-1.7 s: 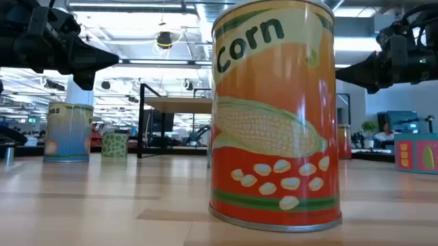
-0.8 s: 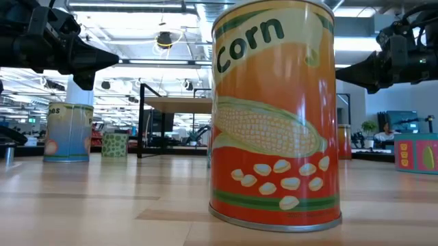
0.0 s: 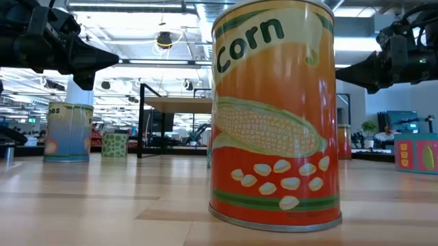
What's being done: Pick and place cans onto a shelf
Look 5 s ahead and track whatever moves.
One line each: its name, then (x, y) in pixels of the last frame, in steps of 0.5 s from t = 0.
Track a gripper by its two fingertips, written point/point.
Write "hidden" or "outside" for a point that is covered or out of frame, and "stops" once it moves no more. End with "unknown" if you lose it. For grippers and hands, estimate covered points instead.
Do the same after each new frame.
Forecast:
robot's left gripper: (118, 61)/(118, 61) (118, 59)/(118, 59) (116, 56)/(116, 56) (116, 55)/(116, 55) (116, 55)/(116, 55) (116, 54)/(116, 54) (116, 55)/(116, 55) (117, 54)/(117, 54) (118, 58)/(118, 58) (118, 52)/(118, 52) (118, 54)/(118, 54)
robot's right gripper: (333, 78)/(333, 79) (333, 77)/(333, 79) (333, 66)/(333, 68) (346, 14)/(346, 14) (324, 2)/(324, 2) (266, 22)/(266, 22) (235, 85)/(235, 86) (232, 131)/(227, 126) (227, 144)/(226, 143) (240, 81)/(240, 81) (252, 77)/(253, 77)

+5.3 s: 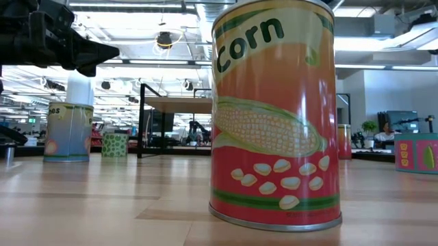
robot's left gripper: (118, 54)/(118, 54) (118, 55)/(118, 55) (118, 55)/(118, 55) (118, 55)/(118, 55) (118, 55)/(118, 55) (118, 56)/(118, 56) (118, 56)/(118, 56) (117, 57)/(117, 57) (116, 57)/(116, 57) (115, 63)/(115, 63) (115, 67)/(115, 67)
robot's right gripper: (257, 88)/(257, 88) (257, 95)/(257, 95) (259, 95)/(259, 95) (260, 96)/(261, 96) (259, 91)/(259, 91) (260, 93)/(261, 93) (261, 93)/(263, 93) (261, 67)/(261, 67) (258, 50)/(259, 50) (254, 46)/(254, 46) (241, 68)/(241, 68)

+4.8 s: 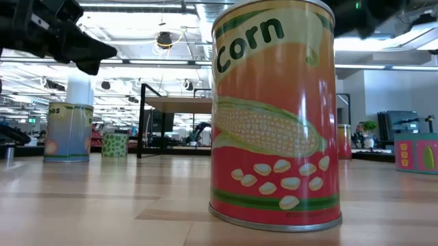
blue peaches can: (68, 133) (68, 133) (70, 133) (103, 127) (164, 117) (221, 135) (230, 133) stops
robot's left gripper: (116, 54)/(116, 54) (99, 81)/(99, 81) (82, 98)/(78, 98) (83, 111)/(82, 112) (161, 88)/(161, 88) (211, 110)/(211, 110) (221, 112)/(220, 113) (211, 66)/(209, 67) (161, 33)/(161, 33) (142, 48)/(142, 48) (142, 49)/(142, 49)
robot's right gripper: (239, 60)/(239, 60) (248, 67)/(248, 67) (258, 77)/(258, 77) (258, 77)/(258, 77) (260, 76)/(260, 76) (265, 71)/(265, 71) (266, 72)/(266, 72) (260, 69)/(260, 69) (247, 84)/(245, 82) (245, 110)/(236, 104) (240, 116)/(236, 113)

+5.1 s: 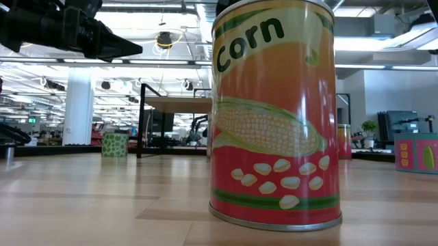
robot's right gripper: (240, 116)/(236, 114) (236, 114)/(235, 114) (228, 97)/(228, 97) (250, 104)/(244, 103) (252, 112)/(245, 110) (248, 111)/(243, 109) (246, 126)/(239, 123) (244, 112)/(243, 112) (236, 26)/(236, 26) (239, 63)/(239, 63) (243, 74)/(243, 74)

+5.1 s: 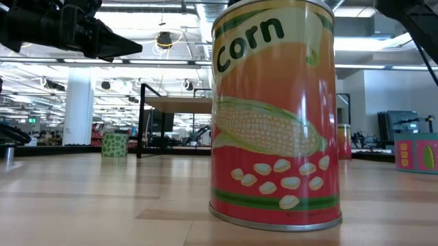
robot's right gripper: (244, 75)/(244, 75) (244, 75)/(244, 75) (244, 75)/(244, 75) (239, 73)/(239, 72) (246, 48)/(246, 48) (248, 28)/(248, 28) (284, 40)/(284, 41) (349, 88)/(349, 89) (402, 130)/(401, 127) (428, 152)/(424, 148) (331, 128)/(331, 128)

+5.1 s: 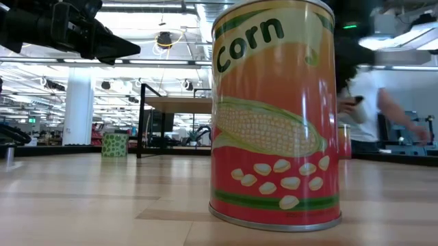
short pink can: hidden (219, 147) (216, 148) (216, 148) (216, 148) (216, 148) (210, 129) (214, 63) (213, 83) (219, 88) (222, 91)
robot's left gripper: (140, 49)/(140, 49) (140, 49)/(140, 49) (143, 55)/(143, 55) (165, 60)/(165, 60) (201, 93)/(199, 93) (207, 130)/(203, 136) (202, 124)/(202, 124) (205, 49)/(205, 49) (215, 75)/(215, 75) (221, 85)/(221, 85) (220, 88)/(220, 88)
robot's right gripper: (297, 125)/(296, 125) (212, 140)/(212, 139) (210, 111)/(210, 108) (256, 104)/(256, 104) (288, 79)/(288, 79) (286, 91)/(286, 92) (283, 91)/(283, 91) (284, 92)/(283, 92) (285, 95)/(284, 95) stops

